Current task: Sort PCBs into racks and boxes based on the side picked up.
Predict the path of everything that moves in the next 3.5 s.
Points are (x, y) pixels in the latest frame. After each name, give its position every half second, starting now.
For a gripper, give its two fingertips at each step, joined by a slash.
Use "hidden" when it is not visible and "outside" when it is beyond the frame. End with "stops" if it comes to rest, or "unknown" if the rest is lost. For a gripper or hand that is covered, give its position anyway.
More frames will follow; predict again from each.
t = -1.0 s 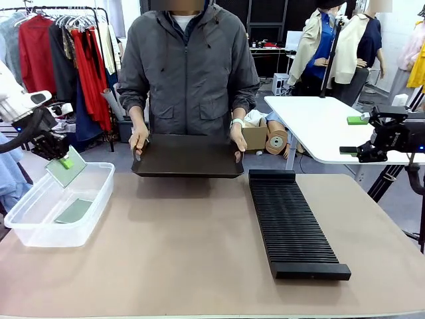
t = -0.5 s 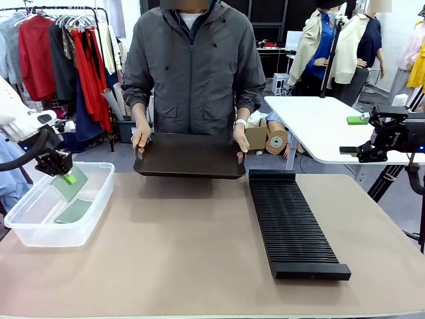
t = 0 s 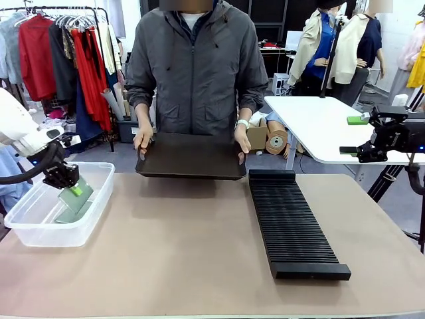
green circuit board: (76, 193) (78, 199) (77, 204) (77, 210) stops
robot's left gripper: (79, 194)/(78, 194) (82, 198)/(81, 198) (85, 193)/(79, 195) (85, 178)/(68, 182) (85, 176)/(64, 180) (85, 176)/(64, 180) (90, 157)/(72, 169) (83, 125)/(75, 148)

